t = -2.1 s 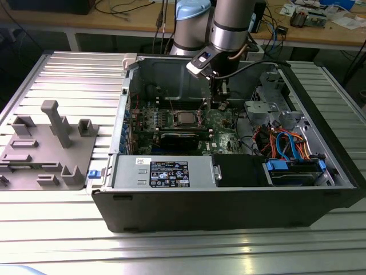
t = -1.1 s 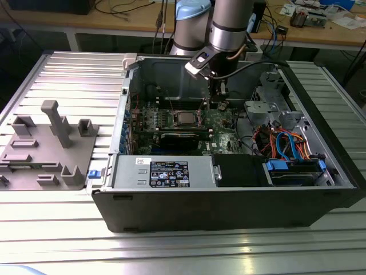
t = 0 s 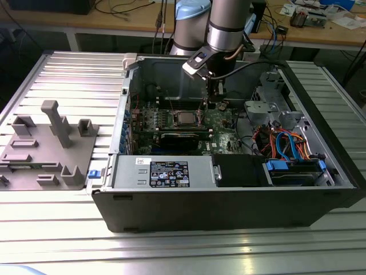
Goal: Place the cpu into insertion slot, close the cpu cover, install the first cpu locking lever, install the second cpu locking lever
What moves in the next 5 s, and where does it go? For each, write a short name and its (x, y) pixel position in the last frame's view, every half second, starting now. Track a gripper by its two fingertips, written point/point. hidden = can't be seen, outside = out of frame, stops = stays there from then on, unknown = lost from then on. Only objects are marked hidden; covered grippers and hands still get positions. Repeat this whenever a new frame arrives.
metal CPU socket cover: (202, 110) (202, 110) (202, 110) (201, 109) (200, 109) (194, 113) (188, 117) stops
gripper: (210, 107)/(209, 107) (208, 107)/(208, 107) (208, 107)/(208, 107) (207, 107)/(207, 107) (206, 107)/(206, 107) (205, 107)/(205, 107) (202, 107)/(202, 107) (199, 109)/(199, 109) (197, 109)/(197, 109) (194, 110)/(194, 110) (191, 111)/(191, 111)

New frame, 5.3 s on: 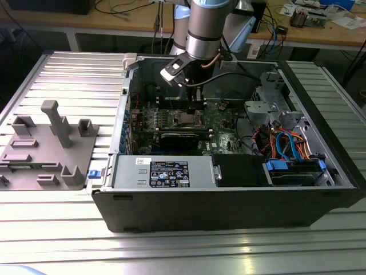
gripper: (190, 112)/(190, 112) (187, 114)/(187, 114) (183, 115)/(183, 115) (181, 116)/(181, 116) (180, 117)/(180, 117) (180, 117)/(180, 117) (181, 117)/(181, 117) (184, 116)/(183, 116) stops

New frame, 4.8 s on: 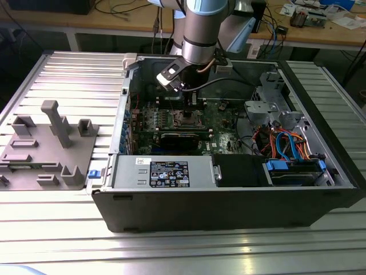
gripper: (186, 115)/(186, 115) (186, 115)/(186, 115) (186, 115)/(186, 115) (187, 114)/(186, 114) (187, 113)/(187, 113) (187, 112)/(187, 112) (187, 111)/(187, 110) (187, 110)/(187, 110) stops

